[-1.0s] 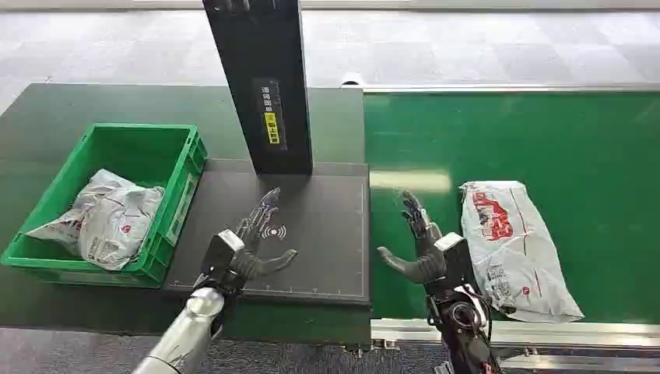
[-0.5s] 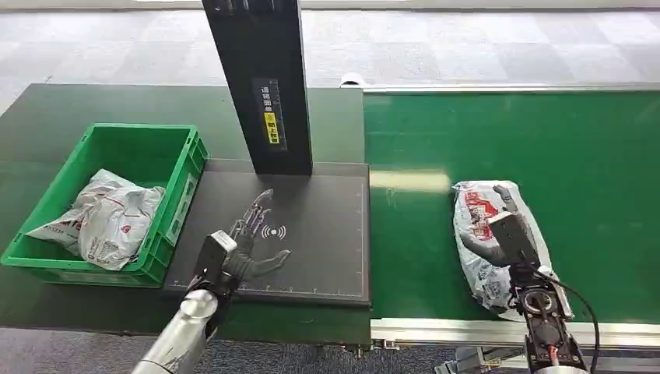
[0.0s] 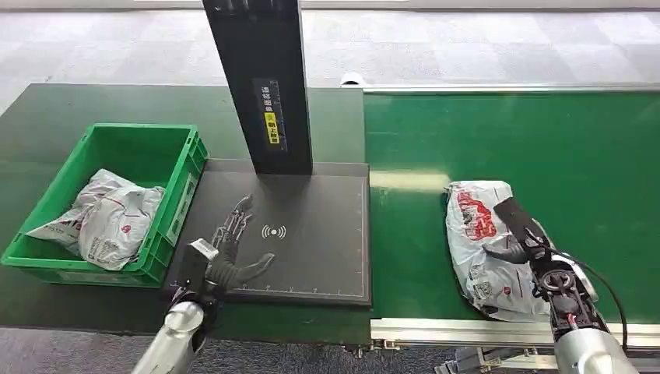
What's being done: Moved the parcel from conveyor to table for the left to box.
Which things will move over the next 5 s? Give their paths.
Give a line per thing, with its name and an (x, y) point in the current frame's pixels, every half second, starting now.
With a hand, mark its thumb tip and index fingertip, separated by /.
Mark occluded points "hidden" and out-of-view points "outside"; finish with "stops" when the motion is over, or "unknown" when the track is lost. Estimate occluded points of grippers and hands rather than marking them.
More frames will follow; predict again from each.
white parcel with red print: (496, 251) (490, 251) (489, 232) (489, 212) (477, 202) (418, 233) (358, 264) (323, 282) (324, 283) (327, 283) (327, 275)
left robot hand: (273, 256)/(251, 196) (269, 253)/(246, 195) (258, 248)/(231, 192) (247, 244)/(216, 189) (238, 237)/(203, 183) (240, 222)/(201, 170) (241, 208)/(200, 158) (245, 199)/(203, 150) (247, 200)/(205, 151) (299, 261)/(300, 176) (317, 293)/(335, 222)
right robot hand: (485, 249)/(506, 212) (471, 270)/(485, 229) (483, 254)/(494, 210) (495, 239)/(503, 191) (492, 228)/(497, 179) (433, 236)/(430, 194) (373, 243)/(364, 209) (338, 246)/(325, 216) (340, 226)/(330, 201) (357, 212)/(387, 144) (400, 217)/(445, 149)

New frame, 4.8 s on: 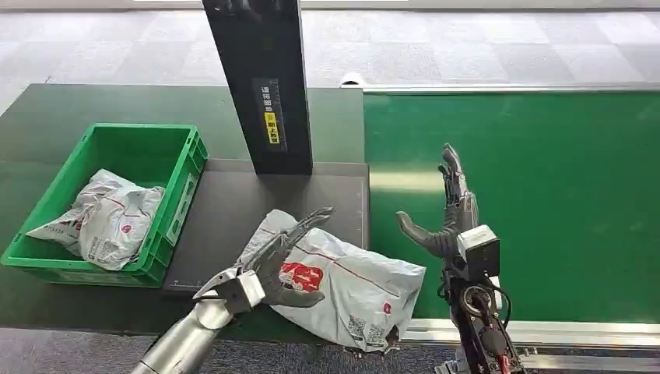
white parcel with red print: (329, 283) (325, 263) (319, 258) (301, 251) (284, 231) (256, 191) (211, 158) (170, 147) (142, 169) (113, 191) (105, 196)
white parcel with loose strip: hidden hidden hidden hidden hidden hidden hidden (657, 199) (655, 204) (653, 209) (650, 210)
left robot hand: (322, 297)/(332, 209) (309, 288)/(339, 243) (312, 277)/(341, 239) (302, 270)/(298, 231) (286, 255)/(258, 215) (254, 228)/(217, 187) (219, 210)/(185, 169) (197, 202)/(183, 162) (176, 192)/(155, 159) (155, 183)/(127, 155) (151, 189)/(125, 165)
right robot hand: (399, 214)/(448, 146) (401, 222)/(442, 154) (377, 235)/(402, 166) (357, 243)/(378, 191) (345, 249)/(362, 206) (344, 250)/(362, 206) (352, 248)/(377, 199) (364, 244)/(404, 186) (365, 248)/(404, 188) (366, 252)/(403, 190) (360, 254)/(394, 190)

